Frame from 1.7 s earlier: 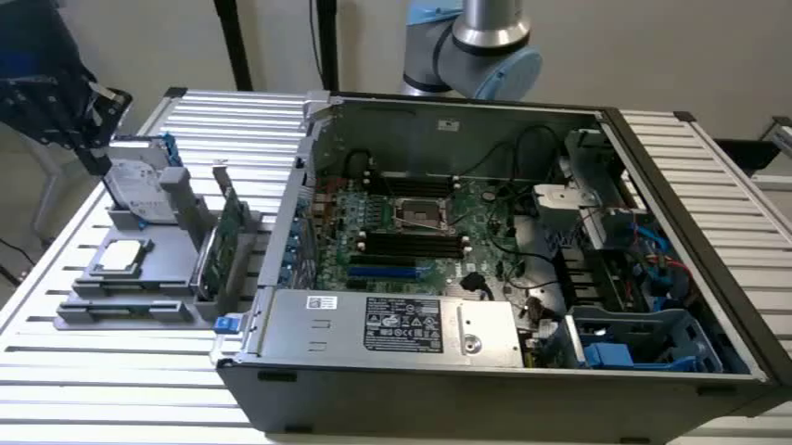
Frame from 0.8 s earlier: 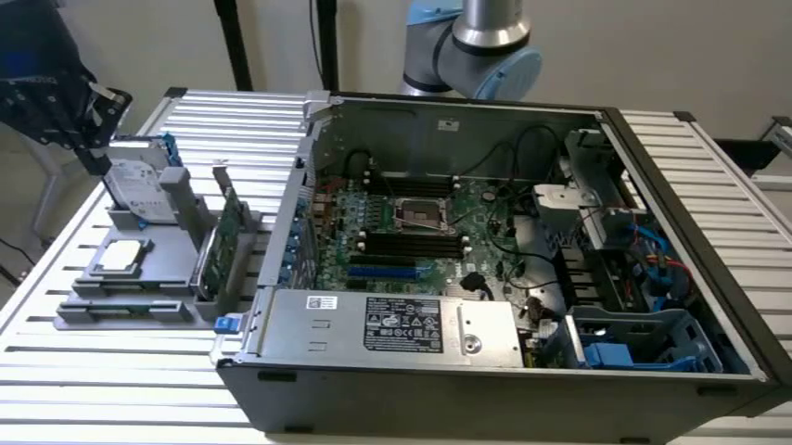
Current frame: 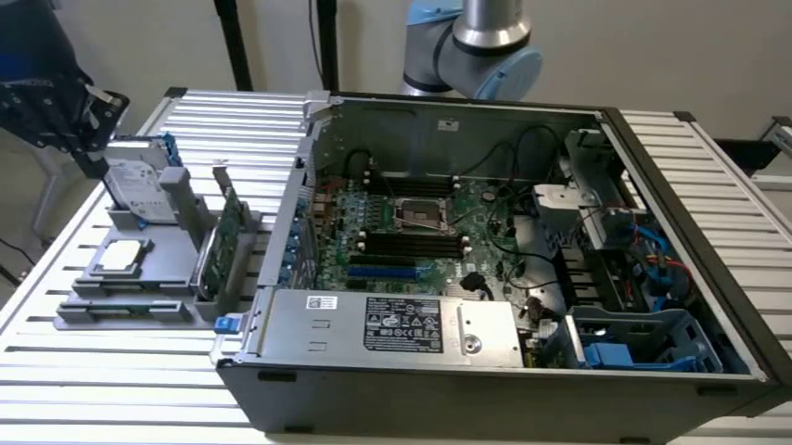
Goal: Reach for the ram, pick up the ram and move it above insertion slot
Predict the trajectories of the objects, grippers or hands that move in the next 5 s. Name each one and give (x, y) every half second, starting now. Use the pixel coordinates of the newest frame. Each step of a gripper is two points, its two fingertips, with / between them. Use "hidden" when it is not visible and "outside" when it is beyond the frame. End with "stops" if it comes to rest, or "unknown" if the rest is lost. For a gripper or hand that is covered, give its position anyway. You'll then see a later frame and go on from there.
gripper: (103, 173)/(102, 173) (96, 183)/(95, 183) (90, 194)/(89, 194) (87, 203)/(86, 203) (84, 215)/(83, 215) stops

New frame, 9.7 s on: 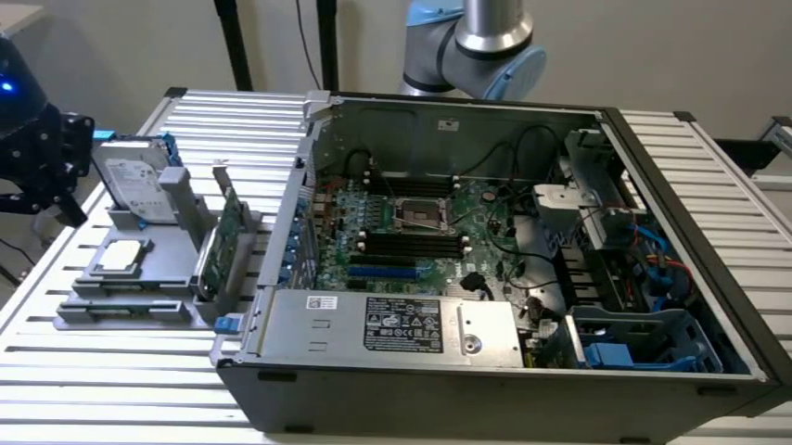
gripper: (78, 224)/(78, 224) (80, 224)/(80, 225) (82, 226)/(81, 226) (83, 227)/(83, 227) (83, 228)/(83, 228) (83, 228)/(83, 229) (86, 225)/(80, 235) (90, 224)/(79, 244) (93, 230)/(83, 251) (96, 238)/(86, 259) (99, 245)/(90, 266)

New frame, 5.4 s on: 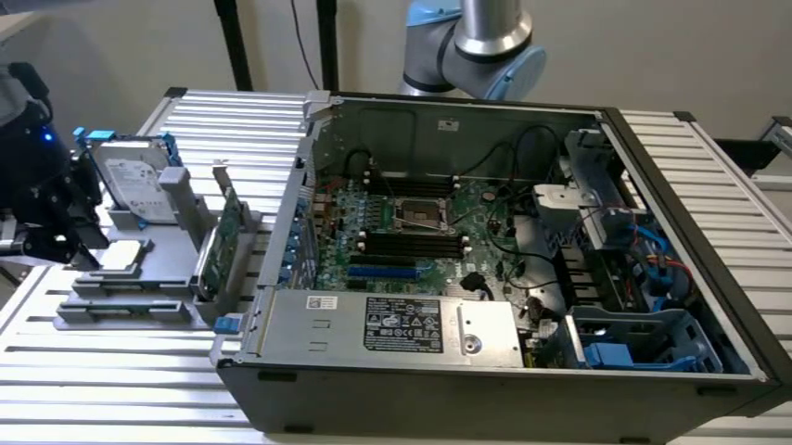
gripper: (101, 250)/(92, 271) (104, 257)/(95, 278) (107, 263)/(99, 284) (110, 269)/(102, 290) (113, 274)/(105, 295) (116, 279)/(109, 300) (120, 284)/(112, 304) (122, 290)/(115, 310) (125, 295)/(118, 316) (128, 300)/(121, 320) (129, 300)/(122, 321)

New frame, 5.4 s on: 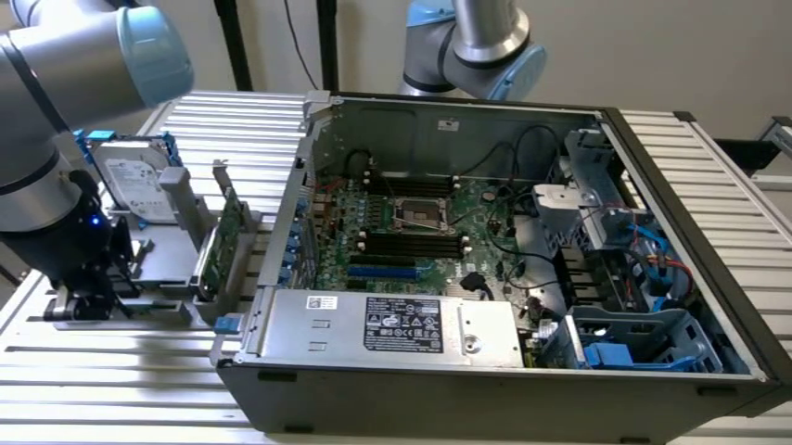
green RAM stick: (121, 310) (121, 310) (121, 310) (121, 310) (121, 310) (121, 309) (119, 307) (115, 303) (109, 295) (104, 285) (99, 274)
gripper: (131, 301)/(123, 322) (132, 302)/(124, 323) (130, 310)/(128, 315) (130, 311)/(129, 314) (130, 311)/(129, 314) (130, 311)/(129, 313) (128, 309)/(128, 311) (126, 305)/(125, 307) (119, 297)/(118, 299) (112, 285)/(111, 288) (109, 273)/(108, 276)

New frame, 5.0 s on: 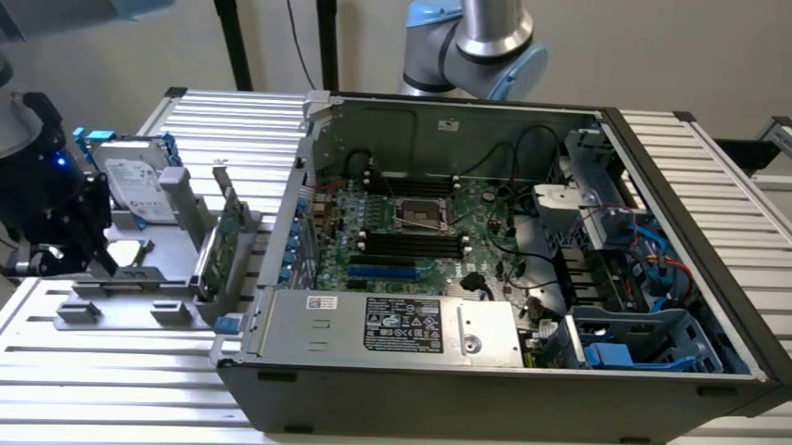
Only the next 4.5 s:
green RAM stick: (99, 274) (98, 261) (98, 247) (105, 238) (112, 228) (119, 219) (126, 210) (136, 203) (148, 198) (161, 192)
gripper: (109, 273)/(108, 276) (110, 260)/(109, 262) (110, 246)/(109, 248) (111, 232)/(110, 234) (120, 223)/(119, 225) (132, 216)/(130, 218) (144, 209)/(143, 211) (156, 202)/(155, 205) (172, 196)/(171, 198) (187, 190)/(186, 192)

